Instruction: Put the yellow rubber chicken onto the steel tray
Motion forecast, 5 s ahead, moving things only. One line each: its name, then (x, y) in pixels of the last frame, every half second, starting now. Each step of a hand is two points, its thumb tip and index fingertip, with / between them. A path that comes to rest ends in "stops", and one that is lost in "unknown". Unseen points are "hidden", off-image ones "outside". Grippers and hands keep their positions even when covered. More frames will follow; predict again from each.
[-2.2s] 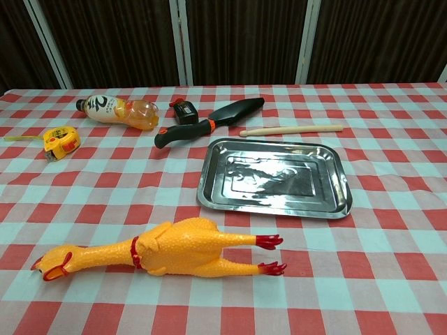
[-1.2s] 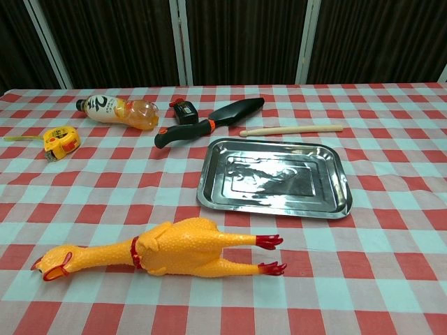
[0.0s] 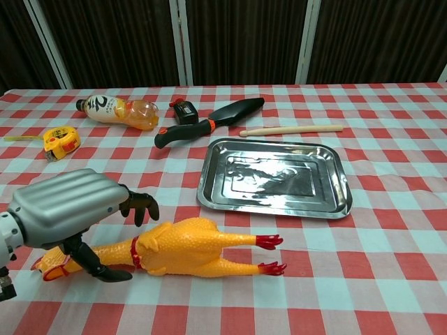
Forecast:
yellow rubber chicken: (168, 251) (168, 253) (170, 236) (134, 134) (161, 91) (212, 75) (253, 81) (266, 85) (282, 88) (300, 91) (302, 91)
left robot hand: (131, 276)/(156, 218) (148, 269)/(163, 229) (157, 245)/(166, 211) (120, 140)/(133, 106) (150, 95)/(165, 61) (204, 78)/(220, 44) (247, 82)/(260, 46) (263, 86)/(275, 50) (279, 90)/(291, 54) (298, 94)/(309, 58) (303, 96)/(312, 60)
right robot hand: outside outside outside outside outside (403, 110)/(364, 41) (376, 124)/(347, 59) (362, 133)/(338, 72) (360, 130)/(341, 71) (350, 122)/(341, 75) (349, 119)/(349, 80)

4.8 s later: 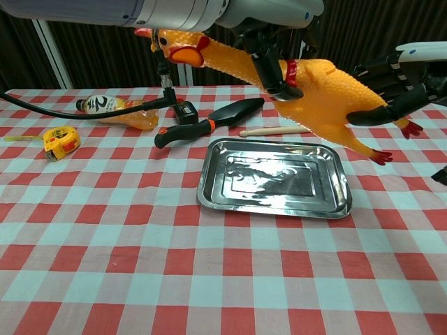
yellow rubber chicken: (302, 91) (302, 91) (302, 93) (300, 89) (307, 94) (314, 99) (313, 101) (312, 102) (299, 103) (284, 101) (247, 122)
left robot hand: (302, 95)/(312, 59) (303, 98)/(313, 61) (302, 98)/(312, 63) (299, 92)/(309, 57) (307, 96)/(317, 61) (314, 101)/(323, 65) (313, 106)/(322, 70) (312, 107)/(322, 70) (299, 107)/(310, 71) (279, 103)/(289, 66) (241, 123)/(242, 97)
right robot hand: (347, 118)/(345, 78) (351, 121)/(355, 83) (353, 120)/(358, 82) (372, 151)/(355, 82) (366, 140)/(349, 79) (353, 131)/(350, 82) (348, 128)/(349, 82) (347, 127)/(351, 81) (376, 151)/(354, 88) (437, 158)/(398, 85) outside

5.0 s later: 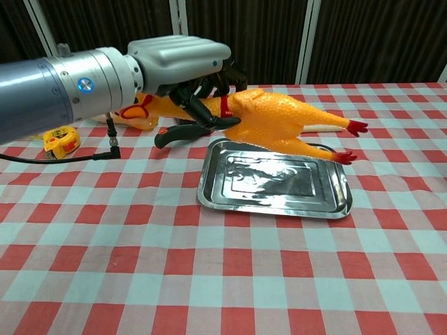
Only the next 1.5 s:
yellow rubber chicken: (247, 120) (259, 157) (254, 172) (254, 171)
left robot hand: (240, 121)/(242, 94) (251, 160)/(248, 137) (220, 178)/(240, 109) (171, 146)/(186, 73)

